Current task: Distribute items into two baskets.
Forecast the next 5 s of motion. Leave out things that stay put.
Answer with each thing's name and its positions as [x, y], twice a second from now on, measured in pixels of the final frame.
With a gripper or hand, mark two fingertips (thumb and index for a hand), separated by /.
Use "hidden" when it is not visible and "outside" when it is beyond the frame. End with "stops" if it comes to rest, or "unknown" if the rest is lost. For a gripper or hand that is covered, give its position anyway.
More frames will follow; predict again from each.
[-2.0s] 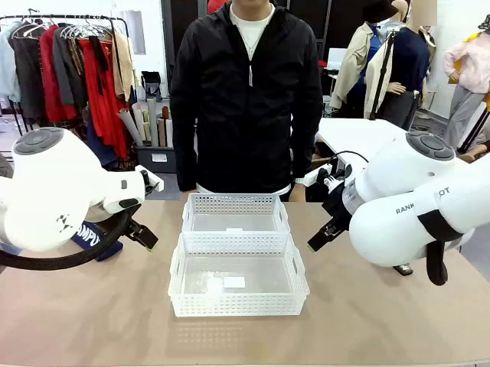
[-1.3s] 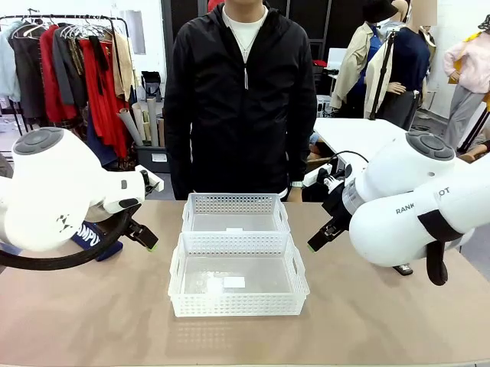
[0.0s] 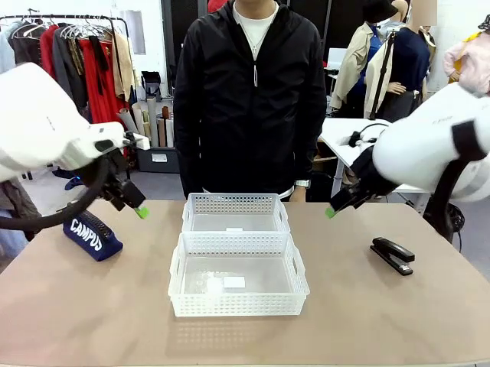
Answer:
hand on the left: outside outside [211, 193]/[204, 201] [189, 167]/[176, 173] [167, 159]/[145, 164] [152, 173]/[126, 182] [138, 188]/[106, 200] [141, 186]/[109, 199] [149, 183]/[117, 194] [151, 182]/[119, 193] [151, 181]/[118, 190]
hand on the right: [290, 212]/[295, 221] [291, 210]/[296, 219] [288, 210]/[292, 219] [283, 209]/[287, 219] [279, 209]/[284, 218] [277, 209]/[282, 218] [276, 208]/[280, 217] [278, 207]/[283, 216] [284, 209]/[289, 218] [287, 210]/[292, 219] [291, 211]/[296, 220]
robot's left gripper: [145, 214]/[124, 206] [93, 193]/[75, 193] [48, 160]/[27, 164] [35, 173]/[17, 176] [35, 174]/[18, 176] [36, 175]/[18, 178] [35, 175]/[18, 178] [44, 176]/[25, 179] [71, 178]/[42, 186] [91, 176]/[55, 187] [94, 185]/[57, 197]
robot's right gripper: [354, 206]/[330, 213] [388, 198]/[369, 195] [436, 193]/[423, 186] [461, 183]/[450, 175] stops

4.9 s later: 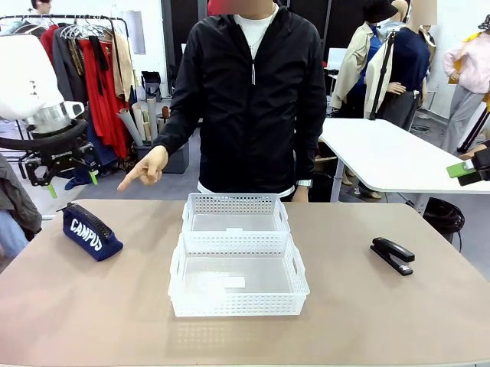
navy CAMPUS pencil case: [92, 232] [92, 232] [92, 232] [92, 232] [92, 232] [92, 232] [92, 233] [92, 234] [91, 234] [89, 232] [86, 214]
robot's left gripper: [94, 183]/[56, 195] [96, 195]/[60, 208] [98, 210]/[64, 223] [102, 219]/[70, 233] [102, 220]/[70, 234] [102, 220]/[70, 234] [100, 224]/[77, 234] [92, 231]/[85, 234] [90, 232]/[87, 233] [89, 231]/[87, 232] [88, 209]/[85, 209]

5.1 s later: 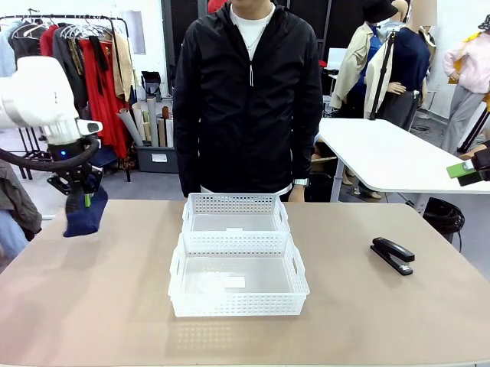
navy CAMPUS pencil case: [85, 209] [59, 180] [52, 167] [53, 167] [53, 167] [53, 167] [54, 168] [58, 172] [62, 181] [69, 203] [76, 211]
hand on the left: outside outside outside outside [244, 168]/[240, 178] [253, 172]/[238, 185] [249, 178]/[236, 192] [248, 179]/[234, 193] [247, 179]/[234, 193] [250, 181]/[234, 195] [251, 182]/[235, 195]
hand on the right: [288, 209]/[292, 219] [289, 210]/[293, 219] [289, 210]/[293, 219] [288, 210]/[293, 219] [286, 208]/[291, 217] [281, 206]/[286, 216] [277, 207]/[282, 216] [277, 207]/[282, 217] [278, 208]/[283, 217] [283, 209]/[287, 218] [284, 209]/[289, 219]
robot's left gripper: [88, 205]/[85, 206] [68, 183]/[66, 183] [67, 170]/[66, 170] [67, 171]/[66, 170] [67, 171]/[66, 170] [67, 171]/[66, 170] [67, 171]/[66, 170] [71, 172]/[69, 171] [77, 187]/[76, 186] [83, 207]/[83, 206] [89, 215]/[90, 214]

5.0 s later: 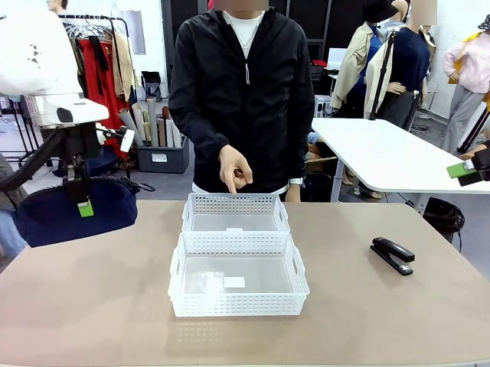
navy CAMPUS pencil case: [76, 211] [96, 219] [117, 222] [136, 226] [151, 230] [77, 217] [61, 219] [59, 219] [59, 219] [59, 219] [65, 215]
hand on the left: [251, 182]/[235, 195] [251, 182]/[235, 195] [251, 181]/[236, 190] [249, 175]/[240, 178] [245, 81]/[222, 37] [239, 85]/[216, 45] [230, 88]/[209, 50] [231, 96]/[211, 64] [239, 127]/[226, 123] [250, 161]/[236, 178] [249, 164]/[235, 184]
hand on the right: [284, 209]/[289, 219] [284, 209]/[288, 219] [283, 210]/[288, 219] [283, 210]/[287, 219] [281, 210]/[286, 219] [279, 209]/[283, 219] [276, 209]/[281, 218] [278, 209]/[283, 218] [285, 210]/[290, 219] [294, 210]/[298, 219] [290, 208]/[295, 217]
robot's left gripper: [89, 215]/[90, 214] [112, 225]/[113, 223] [126, 228]/[127, 226] [147, 233]/[148, 232] [159, 237]/[160, 235] [79, 222]/[80, 221] [71, 225]/[72, 224] stops

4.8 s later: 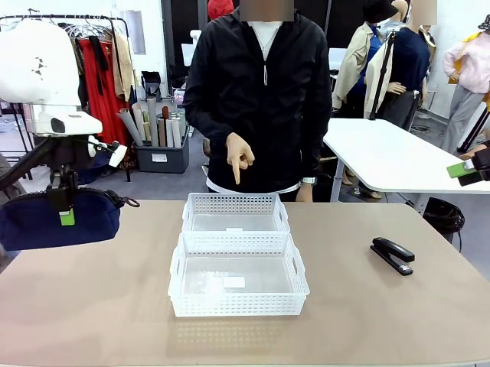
navy CAMPUS pencil case: [59, 219] [75, 209] [111, 197] [147, 186] [174, 184] [194, 187] [210, 193] [222, 198] [227, 203] [229, 214] [227, 219]
hand on the right: [295, 209]/[299, 218] [283, 206]/[288, 216] [286, 204]/[290, 214] [288, 201]/[292, 212] [290, 205]/[294, 215] [293, 208]/[297, 217] stops
robot's left gripper: [69, 225]/[70, 223] [90, 213]/[90, 212] [132, 197]/[133, 196] [158, 189]/[159, 188] [184, 189]/[185, 188] [203, 190]/[204, 188] [218, 197]/[218, 196] [229, 200]/[229, 199] [234, 206]/[234, 204] [235, 218]/[235, 217] [233, 223]/[233, 220]

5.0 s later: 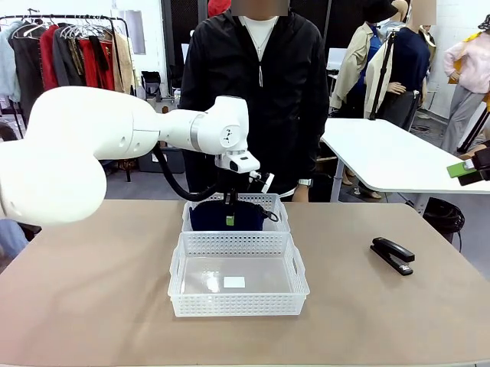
hand on the right: [292, 210]/[296, 219] [292, 210]/[297, 219] [293, 211]/[297, 220] [293, 211]/[298, 220] [293, 211]/[298, 220] [293, 211]/[298, 220] [293, 211]/[298, 220] [292, 210]/[297, 219] [292, 210]/[296, 219] [292, 209]/[297, 219] [289, 195]/[290, 202]
robot's left gripper: [233, 223]/[233, 220] [230, 218]/[233, 209] [223, 197]/[228, 185] [221, 197]/[226, 185] [222, 197]/[227, 185] [222, 197]/[227, 185] [222, 196]/[226, 184] [188, 160]/[183, 150] [137, 150]/[126, 146] [101, 163]/[90, 163] [83, 175]/[77, 174]

